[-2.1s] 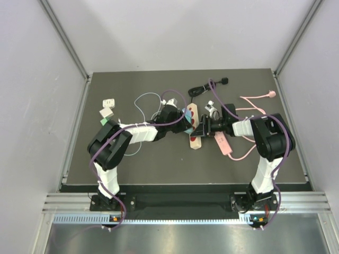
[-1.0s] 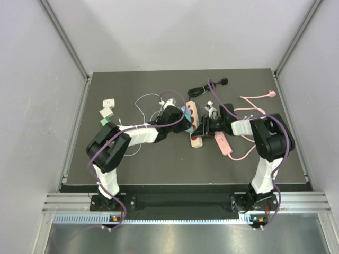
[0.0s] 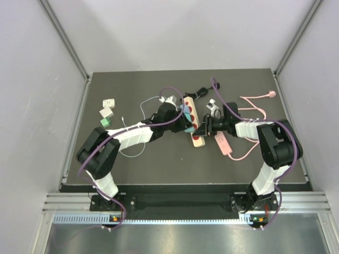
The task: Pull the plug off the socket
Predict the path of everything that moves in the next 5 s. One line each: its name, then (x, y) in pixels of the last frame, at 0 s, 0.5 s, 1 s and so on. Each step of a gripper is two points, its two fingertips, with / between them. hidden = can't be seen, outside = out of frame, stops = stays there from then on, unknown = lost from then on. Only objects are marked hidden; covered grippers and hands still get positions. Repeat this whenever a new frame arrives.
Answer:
beige power strip with red sockets: (194, 122) (196, 119) (195, 119) (193, 120) (196, 118) (201, 118) (203, 119) stops
mint charger plug with cable: (189, 128) (192, 126) (192, 127) (190, 127) (192, 126) (195, 126) (197, 131) (177, 126) (142, 93) (97, 65) (103, 57)
teal USB adapter plug: (187, 116) hidden (190, 115) (188, 116) hidden hidden (195, 116) stops
robot's left gripper: (188, 127)/(192, 125) (189, 125)/(194, 123) (191, 126)/(196, 124) (188, 127)/(192, 125) (191, 124)/(196, 122) (196, 127)/(201, 125) (202, 127)/(206, 126) (178, 126)/(181, 124) (143, 92)/(148, 92) (93, 64)/(100, 63) (101, 55)/(108, 55)
robot's right gripper: (194, 135)/(196, 135) (195, 132)/(197, 132) (197, 132)/(199, 132) (196, 132)/(198, 132) (198, 129)/(200, 129) (202, 129)/(205, 128) stops

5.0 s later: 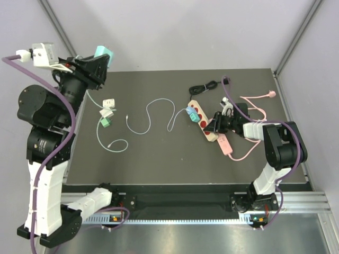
mint charger plug with cable: (103, 56) (79, 47) hidden hidden (103, 122) (103, 119) (100, 118) (96, 116) hidden (94, 115) (94, 115)
robot's left gripper: (99, 54)/(106, 54) (74, 49)/(83, 46) (71, 56)/(78, 54) (87, 103)/(92, 100) (99, 123)/(102, 119) (100, 120)/(103, 115) (98, 123)/(105, 113) (92, 117)/(100, 106) (120, 108)/(128, 102) (168, 122)/(177, 118) (188, 124)/(198, 118)

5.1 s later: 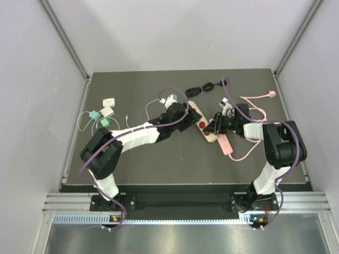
light blue charger plug with cable: hidden hidden hidden (192, 107) (196, 109) (199, 111) stops
robot's left gripper: (190, 123)/(200, 116) (188, 124)/(197, 117) (191, 120)/(196, 116) (193, 117)/(197, 115) (197, 119)/(201, 118) (198, 121)/(202, 120) stops

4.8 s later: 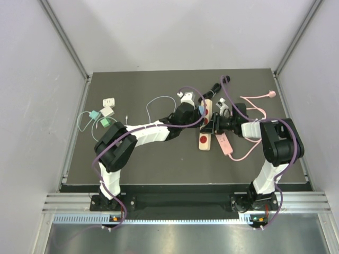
teal USB adapter plug: hidden (198, 121) (200, 120) hidden (194, 118) (159, 118) (124, 122) hidden (109, 136) (110, 131) (110, 131)
robot's left gripper: (199, 120)/(204, 120) (197, 123)/(201, 122) (199, 120)/(204, 119) (200, 122)/(205, 122) (198, 118)/(203, 118) (178, 118)/(182, 118) (121, 124)/(125, 121) (110, 136)/(113, 132) (107, 138)/(109, 134) (103, 131)/(107, 122) (106, 125)/(113, 112)
robot's right gripper: (200, 131)/(202, 132) (200, 133)/(202, 133) (202, 129)/(204, 129) (202, 131)/(204, 131) (206, 128)/(209, 128) stops

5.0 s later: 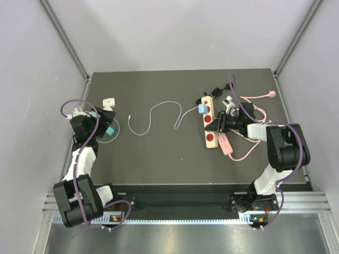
light blue charger plug with cable: (202, 108) (202, 109) (202, 109) hidden hidden hidden (202, 111) (201, 111) (200, 111) (198, 110) (171, 108)
robot's left gripper: (108, 125)/(115, 112) (161, 122)/(169, 119) (194, 124)/(207, 126) (193, 115)/(208, 114) (196, 109)/(207, 107) (202, 108)/(205, 107) (201, 111)/(206, 110) (201, 110)/(206, 110) (205, 108)/(210, 109) (194, 109)/(199, 109) (169, 106)/(174, 106)

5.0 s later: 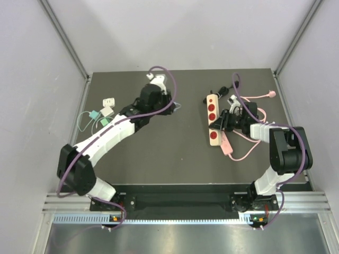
beige power strip with red sockets: (214, 120) (213, 120) (213, 120) (213, 121) (211, 122) (200, 126) (194, 131) (194, 132) (197, 130) stops
light blue charger plug with cable: (171, 108) hidden hidden (119, 118) (121, 123) (122, 125) stops
robot's left gripper: (169, 106)/(174, 106) (106, 107)/(111, 104) (114, 119)/(119, 117) (114, 119)/(120, 115) (108, 113)/(118, 105) (105, 113)/(117, 106) (111, 121)/(123, 114) (112, 121)/(123, 115) (113, 123)/(125, 117) (116, 123)/(128, 118) (117, 124)/(128, 119)
robot's right gripper: (210, 126)/(212, 127) (209, 126)/(211, 127) (209, 126)/(211, 127) (208, 127)/(211, 127) (208, 128)/(210, 129) (195, 133)/(198, 134) (191, 137)/(193, 137) (192, 135)/(197, 134) (196, 131)/(200, 130) (198, 130)/(203, 127) (193, 130)/(200, 121)

